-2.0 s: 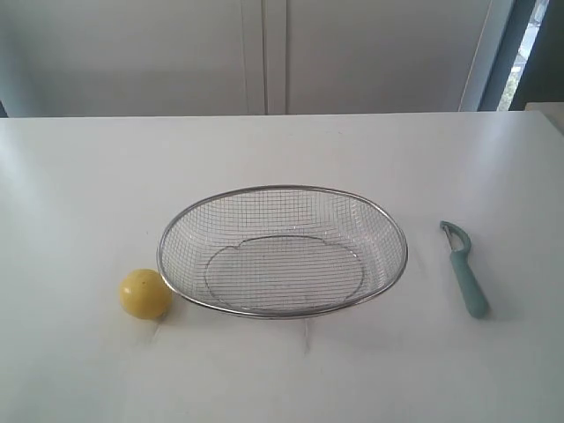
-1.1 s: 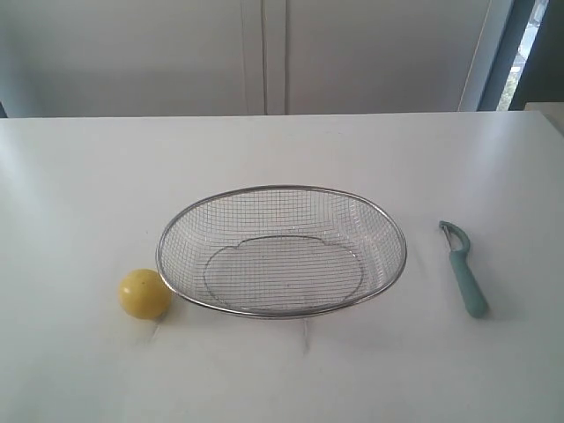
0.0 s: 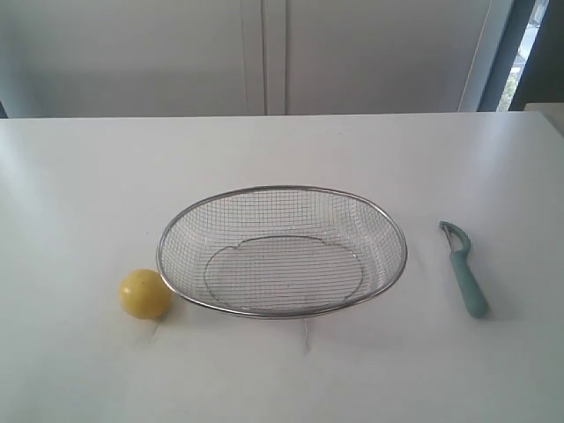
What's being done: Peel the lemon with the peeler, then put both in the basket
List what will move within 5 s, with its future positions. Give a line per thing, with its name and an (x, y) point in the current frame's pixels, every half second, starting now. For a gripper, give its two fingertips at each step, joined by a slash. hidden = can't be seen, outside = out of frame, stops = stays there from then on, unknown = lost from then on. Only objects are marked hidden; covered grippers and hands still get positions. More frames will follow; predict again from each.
robot's right gripper: outside outside outside outside outside outside (555, 180)/(556, 180) (555, 209)/(555, 209) (538, 205)/(539, 205) (515, 247)/(515, 247) (503, 219)/(503, 219)

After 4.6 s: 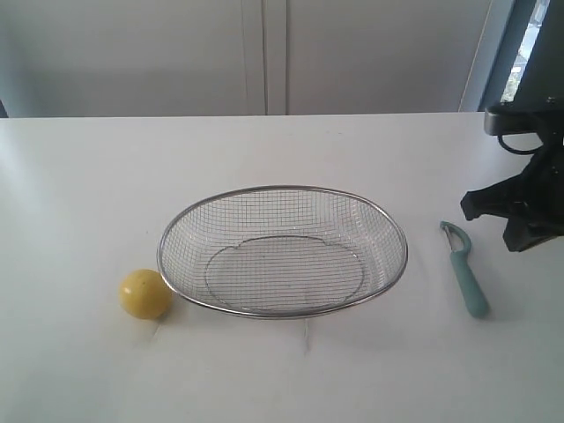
teal peeler: (464, 269) (464, 269) (464, 269) (464, 269) (464, 269) (464, 269) (464, 269) (467, 270) (472, 258) (477, 247) (485, 227)
robot's right gripper: (511, 244)/(511, 244) (503, 219)/(503, 219) (479, 225)/(516, 222) (464, 249)/(501, 251) (453, 264)/(489, 266) (449, 275)/(484, 278) (448, 281)/(482, 284) (453, 283)/(478, 285) (460, 290)/(481, 291) (466, 269)/(487, 270) (471, 243)/(494, 244)

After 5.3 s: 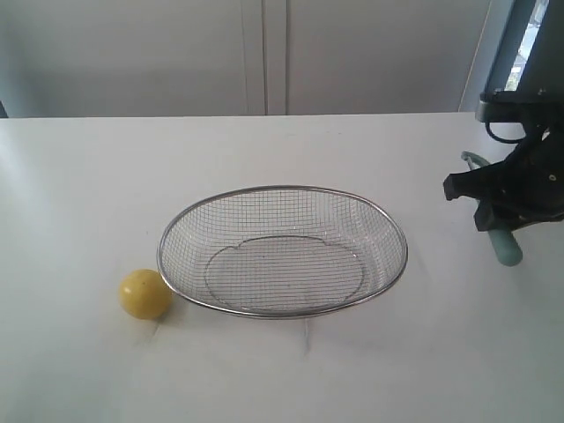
teal peeler: (493, 208) (493, 169) (479, 147) (470, 163) (460, 178) (455, 188) stops
robot's right gripper: (480, 223)/(503, 224) (490, 181)/(515, 184) (462, 164)/(486, 166) (449, 210)/(472, 210) (441, 209)/(462, 209) stops

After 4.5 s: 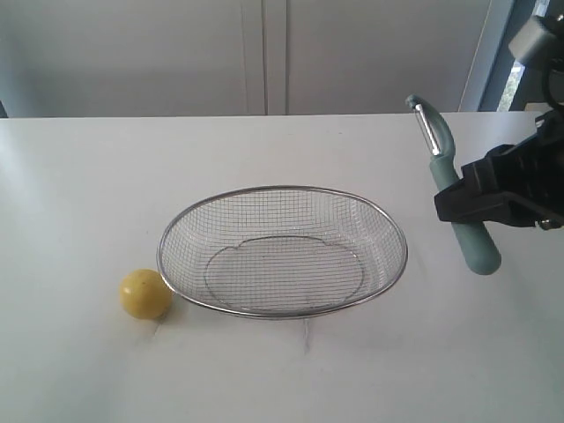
robot's left gripper: outside outside outside (55, 119)/(59, 122) (67, 183)/(70, 186) (98, 264)/(97, 275) (119, 229)/(110, 308) (119, 222)/(132, 295) (104, 266)/(149, 319) (108, 275)/(165, 320) (114, 283)/(173, 322)

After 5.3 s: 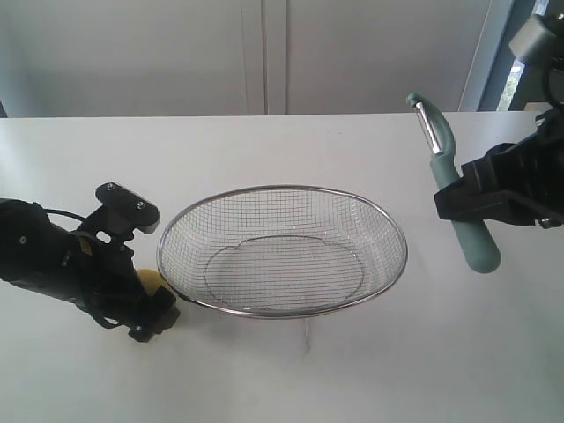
yellow lemon: (145, 294) (145, 294) (145, 294) (145, 294) (145, 294) (146, 294) (146, 293) (129, 305) (106, 312) (107, 293) (115, 251)
robot's left gripper: (117, 281)/(177, 319) (119, 275)/(179, 312) (120, 273)/(180, 310) (125, 269)/(184, 306) (125, 270)/(184, 305) (124, 272)/(184, 308) (132, 285)/(177, 311) (116, 294)/(156, 331) (90, 302)/(132, 342) (91, 286)/(139, 318) (103, 237)/(144, 278)

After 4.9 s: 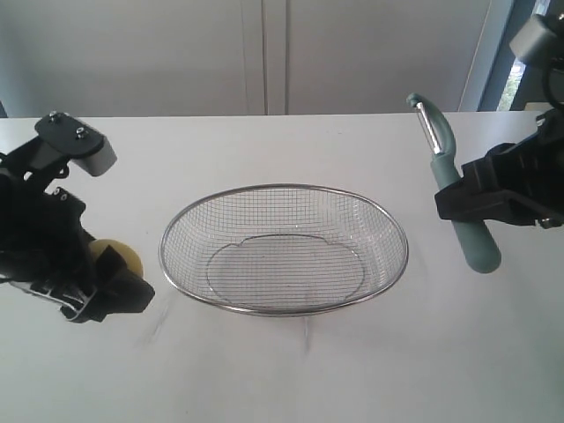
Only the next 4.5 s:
yellow lemon: (112, 268) (126, 185) (155, 217) (183, 249) (183, 250) (188, 249) (194, 248) (199, 248) (204, 239) (203, 239)
teal peeler: (455, 185) (455, 185) (452, 171) (449, 156) (342, 196) (279, 234) (263, 250) (259, 251) (257, 252) (260, 243)
robot's left gripper: (97, 258)/(142, 295) (117, 171)/(162, 211) (144, 190)/(170, 252) (200, 211)/(200, 294) (192, 221)/(205, 298) (189, 216)/(215, 284) (200, 226)/(227, 289) (202, 226)/(229, 289) (204, 216)/(233, 278) (204, 216)/(233, 277)
robot's right gripper: (441, 206)/(462, 205) (441, 206)/(462, 205) (440, 177)/(461, 178) (434, 183)/(455, 181) (342, 247)/(361, 232) (285, 289)/(304, 272) (277, 293)/(297, 276) (267, 296)/(287, 280) (267, 297)/(287, 281) (269, 286)/(290, 271)

